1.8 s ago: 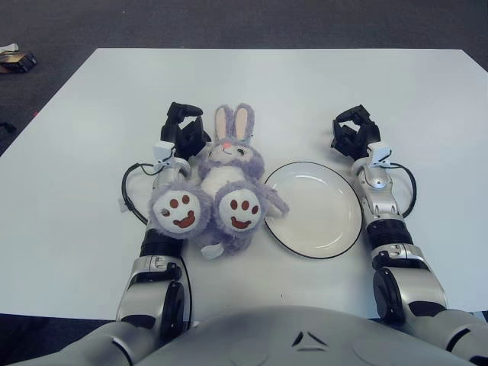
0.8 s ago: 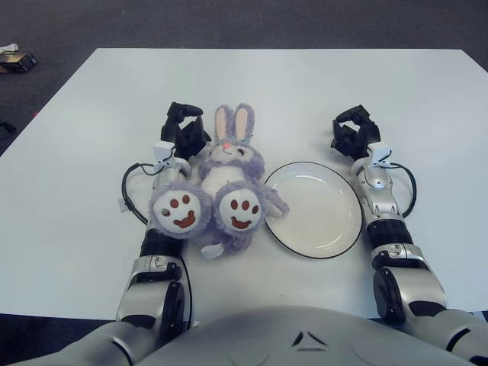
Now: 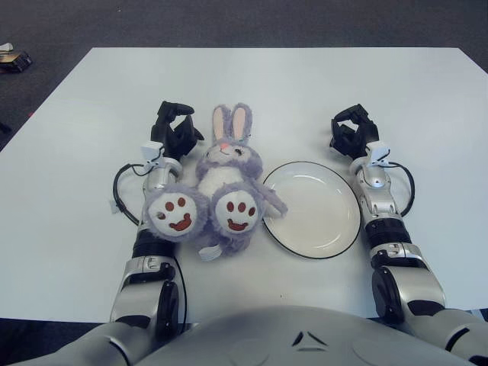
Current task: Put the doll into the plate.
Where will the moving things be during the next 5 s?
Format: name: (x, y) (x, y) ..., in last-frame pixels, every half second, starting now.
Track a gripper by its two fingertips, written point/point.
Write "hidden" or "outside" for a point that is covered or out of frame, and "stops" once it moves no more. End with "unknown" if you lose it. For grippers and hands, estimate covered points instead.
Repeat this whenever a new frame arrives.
left gripper: (189, 116)/(193, 111) (187, 122)/(194, 118) (183, 121)/(193, 119) (181, 117)/(189, 106) (181, 123)/(184, 88) (181, 129)/(178, 70) (186, 141)/(187, 68) (194, 157)/(205, 77) (199, 165)/(219, 88) (202, 168)/(225, 94) (194, 165)/(223, 94)

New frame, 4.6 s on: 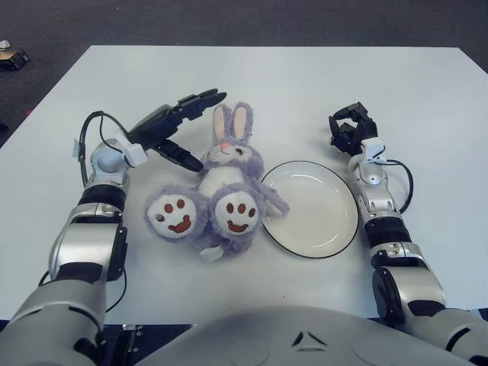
left gripper: (202, 168)/(226, 95) (192, 164)/(223, 94) (181, 160)/(220, 95) (178, 159)/(221, 97) (178, 164)/(225, 100) (179, 169)/(229, 103) (182, 179)/(236, 115) (186, 189)/(245, 135) (188, 191)/(252, 145) (197, 192)/(264, 152) (203, 193)/(267, 156)

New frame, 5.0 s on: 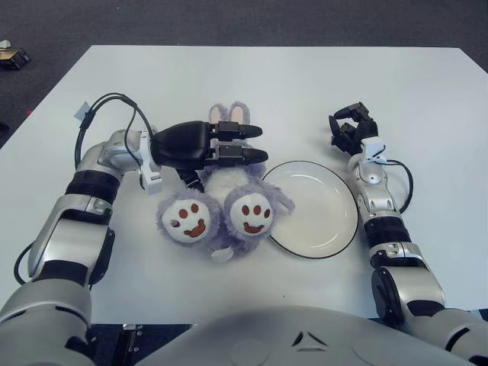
purple plush rabbit doll: (227, 191) (224, 192) (221, 188) (218, 185) (215, 181) (216, 179) (217, 172) (207, 154) (202, 142) (193, 126) (196, 113)
left gripper: (203, 193)/(267, 156) (199, 198)/(268, 166) (196, 191)/(254, 164) (193, 184)/(240, 162) (191, 179)/(228, 161) (191, 182)/(230, 164) (192, 180)/(229, 160) (184, 169)/(220, 143) (175, 162)/(207, 130) (168, 149)/(194, 114) (176, 140)/(195, 105)

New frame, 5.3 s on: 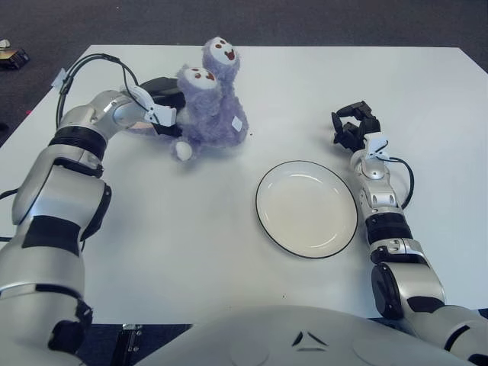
purple plush rabbit doll: (197, 106) (215, 96) (229, 92) (238, 93) (249, 95) (261, 101) (269, 113) (279, 132) (294, 151) (304, 154) (314, 150)
left gripper: (181, 134)/(195, 99) (201, 127)/(212, 91) (214, 124)/(225, 88) (223, 125)/(235, 88) (233, 128)/(246, 90) (243, 138)/(259, 98) (248, 152)/(269, 111) (253, 165)/(280, 125) (261, 176)/(293, 136) (268, 178)/(301, 138) (276, 174)/(307, 133)

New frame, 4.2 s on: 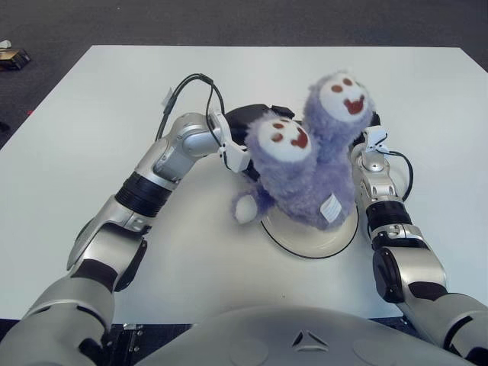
purple plush rabbit doll: (298, 157) (308, 153) (317, 148) (327, 144) (325, 146) (327, 152) (334, 161) (336, 173) (336, 187) stops
left gripper: (264, 180)/(297, 140) (271, 176)/(303, 136) (279, 173)/(310, 131) (287, 169)/(316, 127) (287, 169)/(317, 128) (288, 170)/(321, 133) (287, 174)/(327, 139) (289, 176)/(329, 145) (294, 176)/(334, 149) (295, 174)/(337, 149) (296, 173)/(340, 149)

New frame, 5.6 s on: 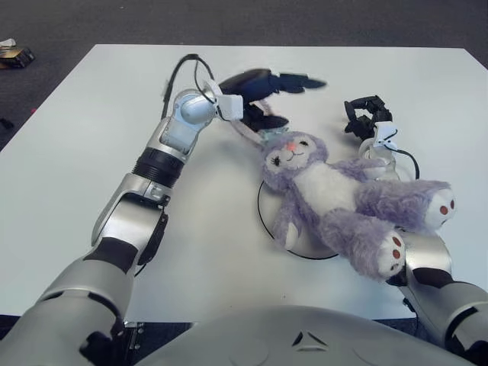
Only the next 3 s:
left gripper: (287, 122)/(325, 84) (269, 88)/(278, 69) (239, 69)/(250, 64) (226, 76)/(232, 70) (213, 83)/(214, 76) (194, 89)/(197, 85) (197, 98)/(199, 95)
right gripper: (346, 103)/(351, 104) (351, 105)/(355, 106) (352, 107)/(357, 108) (354, 108)/(358, 109) (355, 110)/(360, 110) stops

